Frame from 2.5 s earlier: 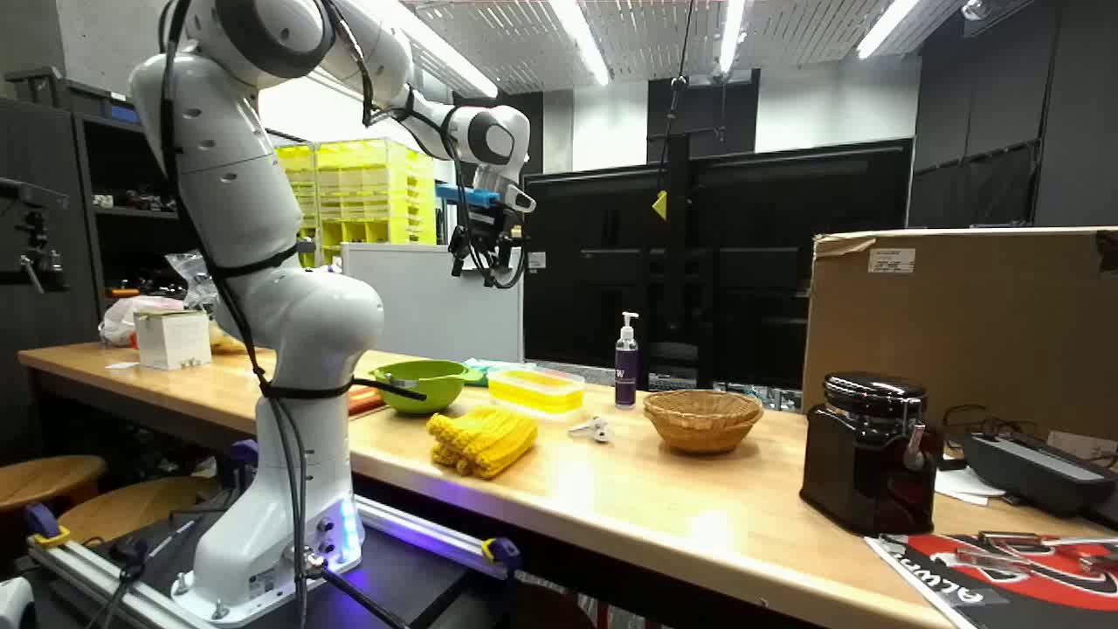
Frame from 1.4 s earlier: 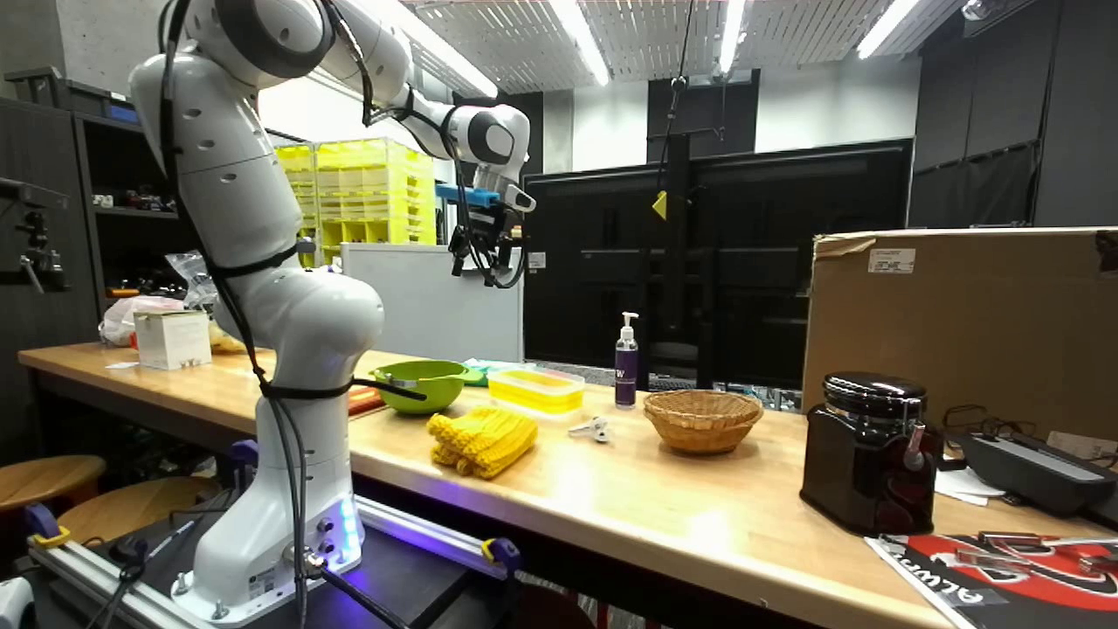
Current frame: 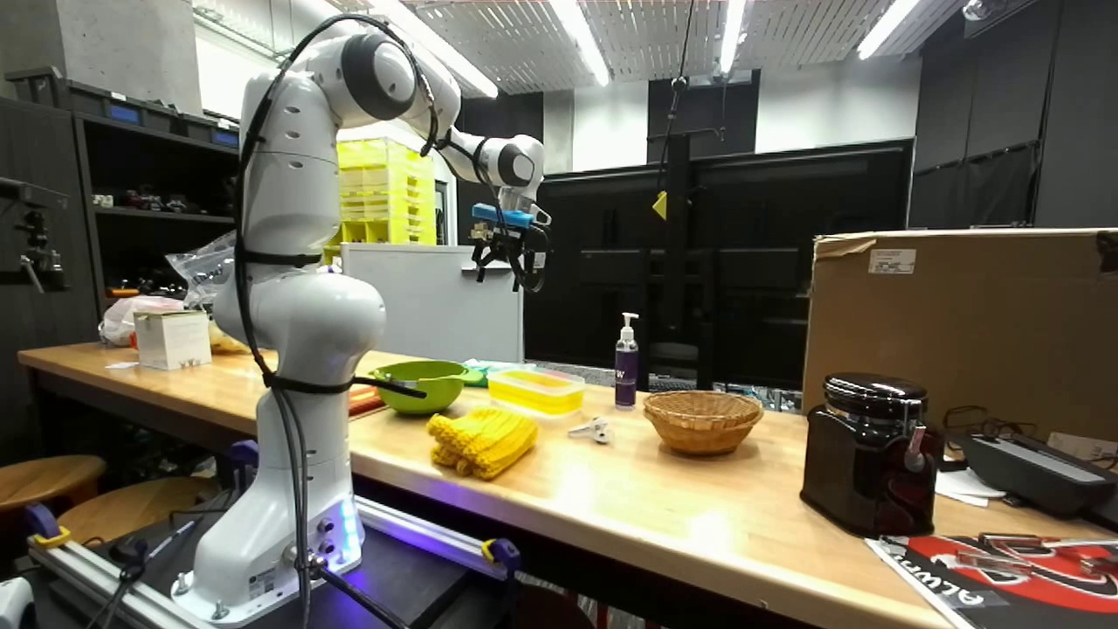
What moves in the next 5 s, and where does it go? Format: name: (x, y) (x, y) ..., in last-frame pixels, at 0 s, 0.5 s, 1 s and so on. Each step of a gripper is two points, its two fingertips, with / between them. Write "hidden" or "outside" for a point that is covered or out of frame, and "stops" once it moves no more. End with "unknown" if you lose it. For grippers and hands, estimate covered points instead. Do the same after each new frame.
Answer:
gripper: (513, 291)/(481, 283) (519, 308)/(485, 302) (532, 320)/(498, 318) (530, 319)/(501, 322) (525, 327)/(496, 330) (526, 324)/(498, 329) (520, 327)/(496, 336) (509, 341)/(485, 351) stops

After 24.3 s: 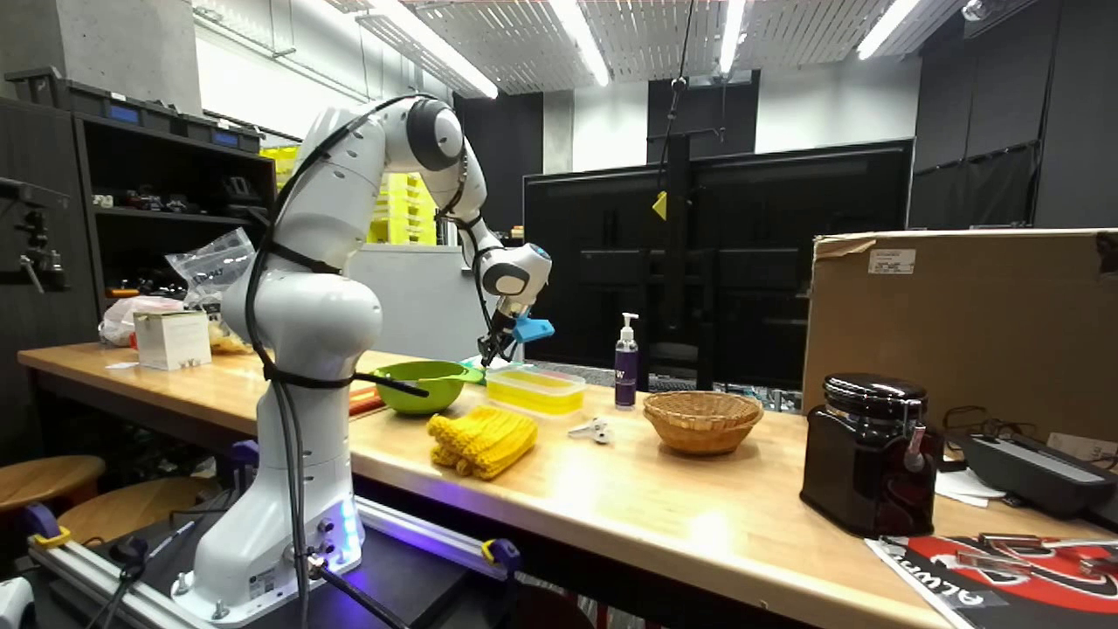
gripper: (486, 363)/(483, 365) (492, 362)/(478, 366) (502, 357)/(481, 364) (507, 351)/(485, 359) (506, 349)/(482, 357) (503, 351)/(478, 358) stops

